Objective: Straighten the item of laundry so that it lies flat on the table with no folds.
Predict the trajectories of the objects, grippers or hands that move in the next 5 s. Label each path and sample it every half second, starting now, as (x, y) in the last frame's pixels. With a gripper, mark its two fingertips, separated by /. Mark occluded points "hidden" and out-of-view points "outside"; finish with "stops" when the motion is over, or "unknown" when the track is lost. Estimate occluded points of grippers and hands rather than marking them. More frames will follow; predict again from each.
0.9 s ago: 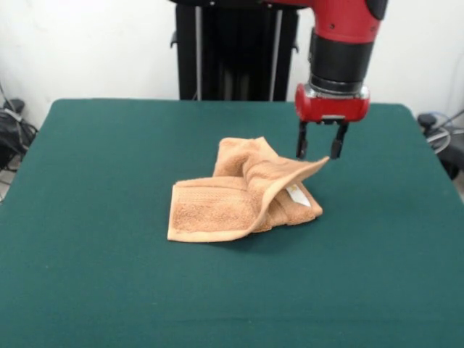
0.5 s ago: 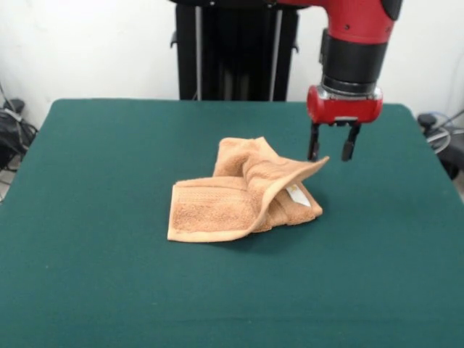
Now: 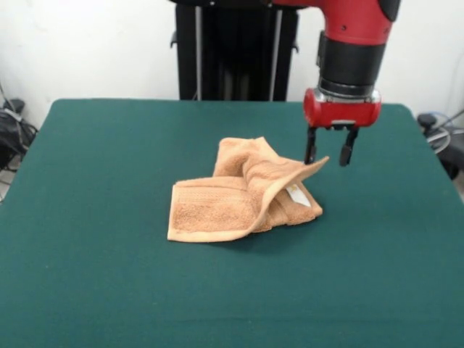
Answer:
peach towel: (245, 191) (244, 191) (244, 190) (244, 189) (244, 189) (244, 189) (246, 183) (245, 177) (242, 170) (234, 156) (227, 142)
red gripper with black fingers: (309, 165)/(344, 165) (277, 175)/(313, 178) (270, 180)/(300, 184) (278, 183)/(291, 189) (278, 183)/(291, 189) (279, 181)/(291, 186) (276, 149)/(289, 156) (269, 124)/(282, 130) (261, 108)/(274, 114) (246, 78)/(260, 84) (233, 51)/(248, 58)

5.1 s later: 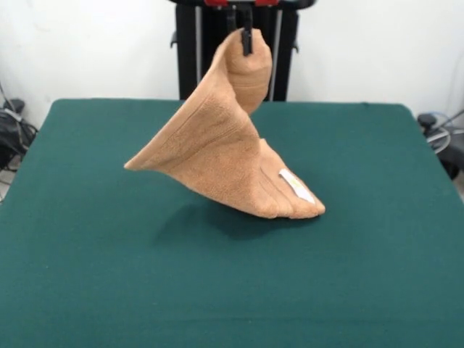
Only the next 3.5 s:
peach towel: (226, 140) (212, 117) (184, 88) (133, 70) (134, 76) (140, 77) (125, 67) (119, 63)
red gripper with black fingers: (233, 49)/(247, 55) (218, 19)/(232, 25) outside outside outside outside outside outside

